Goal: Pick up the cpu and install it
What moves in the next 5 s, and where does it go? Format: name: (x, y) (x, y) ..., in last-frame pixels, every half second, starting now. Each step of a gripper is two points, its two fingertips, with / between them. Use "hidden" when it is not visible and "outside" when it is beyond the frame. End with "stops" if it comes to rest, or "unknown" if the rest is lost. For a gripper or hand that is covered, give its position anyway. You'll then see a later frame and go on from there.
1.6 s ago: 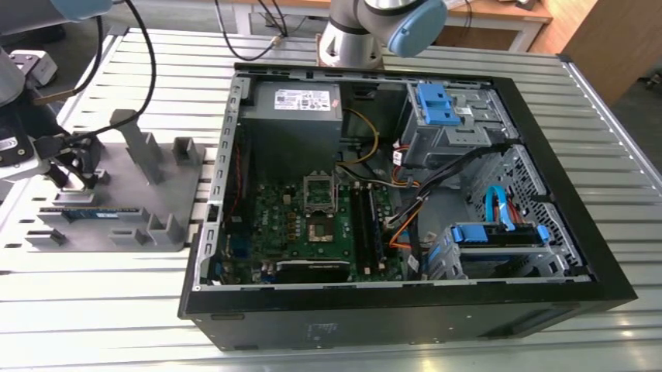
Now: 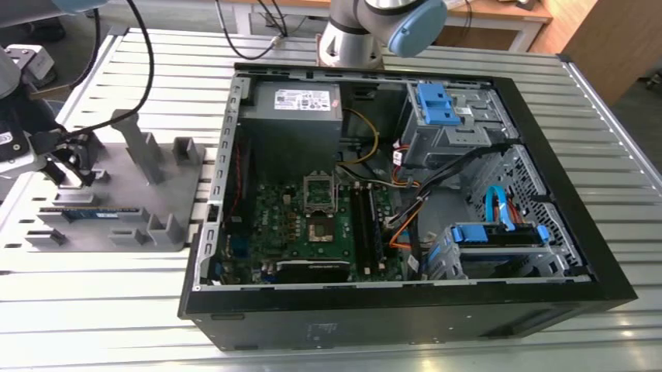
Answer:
silver square CPU chip: (72, 180) (71, 179) (70, 177) (69, 176) (68, 176) (68, 175) (67, 174) (66, 173) stops
gripper: (93, 192)/(68, 192) (92, 190)/(67, 191) (91, 189)/(65, 189) (90, 188)/(65, 188) (90, 187)/(64, 187) (89, 187)/(64, 187) (89, 186)/(63, 186) (88, 184)/(62, 184) stops

